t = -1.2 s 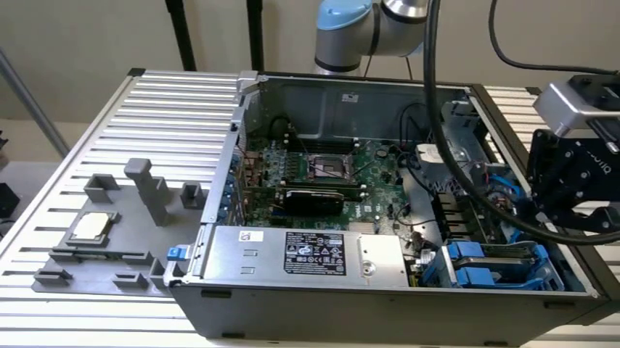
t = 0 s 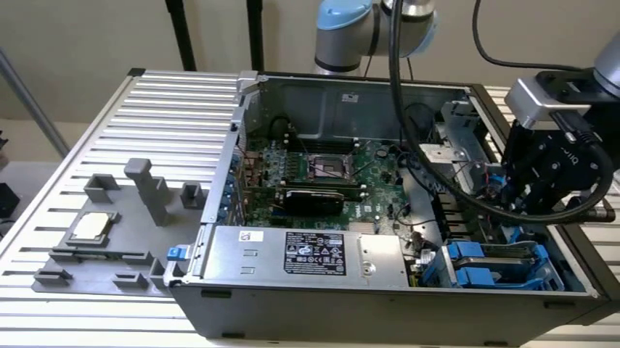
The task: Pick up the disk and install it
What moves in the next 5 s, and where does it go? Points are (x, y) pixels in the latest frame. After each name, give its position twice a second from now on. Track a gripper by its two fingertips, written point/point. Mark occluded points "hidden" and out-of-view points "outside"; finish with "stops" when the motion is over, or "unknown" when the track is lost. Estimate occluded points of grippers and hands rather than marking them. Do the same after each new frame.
gripper: (504, 178)/(537, 237) (499, 180)/(532, 240) (501, 186)/(536, 247) (506, 194)/(542, 259) (512, 201)/(549, 268) (519, 204)/(558, 273) (524, 205)/(565, 273) (526, 204)/(567, 273) (528, 203)/(570, 271) stops

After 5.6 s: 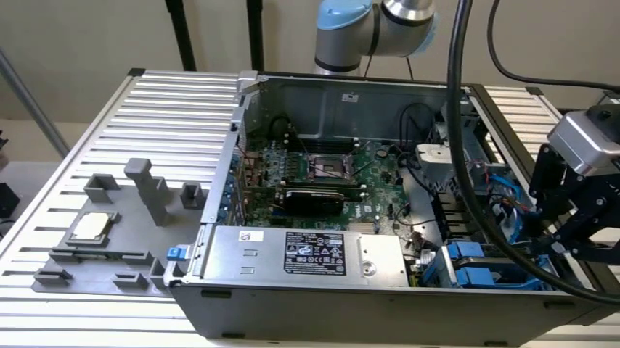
gripper: (534, 218)/(561, 258) (543, 240)/(543, 240) (544, 240)/(544, 240) (543, 239)/(543, 239) (534, 239)/(534, 239) (525, 239)/(525, 239) (516, 239)/(516, 239) (511, 238)/(511, 238) (512, 239)/(512, 239) (516, 243)/(516, 243) (517, 244)/(517, 244)

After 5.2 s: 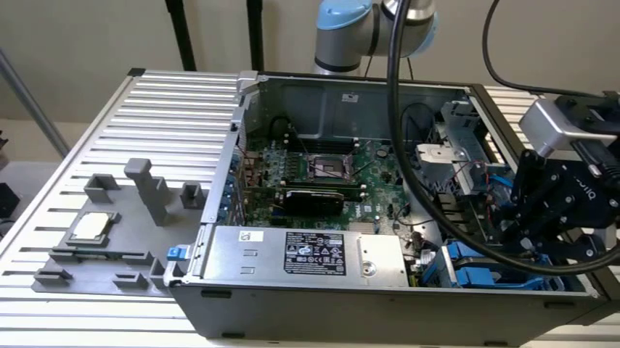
gripper: (517, 244)/(517, 244) (518, 243)/(518, 243) (517, 242)/(517, 242) (516, 241)/(516, 241) (516, 241)/(516, 241) (518, 242)/(518, 242) (517, 242)/(517, 242) (515, 243)/(515, 243) (515, 244)/(515, 244) (507, 209)/(540, 272) (513, 201)/(548, 265)

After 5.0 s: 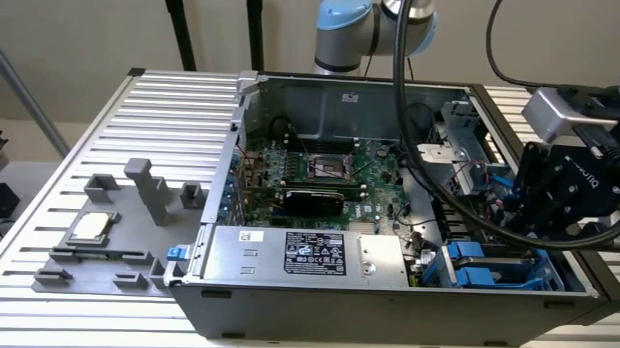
gripper: (513, 201)/(548, 265) (515, 196)/(551, 261) (514, 196)/(551, 260) (514, 196)/(551, 260) (514, 196)/(551, 260) (515, 195)/(552, 259) (526, 184)/(565, 249) (533, 172)/(575, 237) (529, 165)/(569, 227) (522, 159)/(561, 219) (515, 159)/(553, 218)

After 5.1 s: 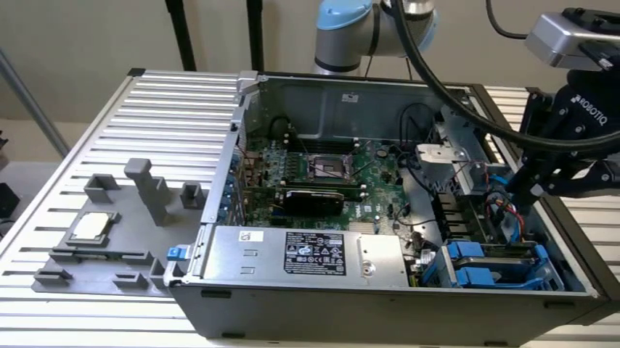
gripper: (514, 160)/(552, 218) (512, 162)/(549, 219) (513, 165)/(551, 222) (515, 167)/(554, 224) (518, 170)/(558, 227) (523, 186)/(547, 219) (530, 207)/(530, 207) (530, 208)/(530, 208) (532, 214)/(532, 214) (525, 218)/(525, 218) (518, 222)/(518, 222)

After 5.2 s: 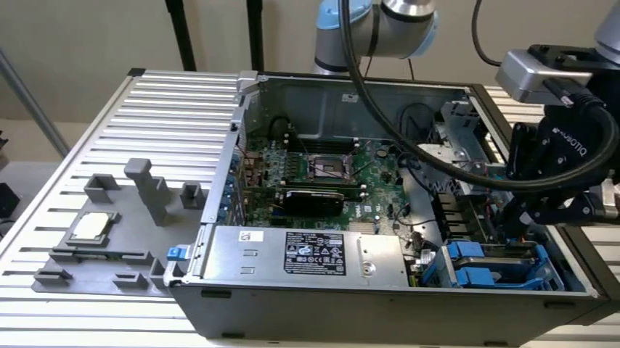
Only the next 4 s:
gripper: (518, 225)/(518, 225) (516, 232)/(516, 232) (514, 233)/(514, 233) (513, 231)/(513, 231) (512, 230)/(512, 230) (510, 233)/(510, 233) stops

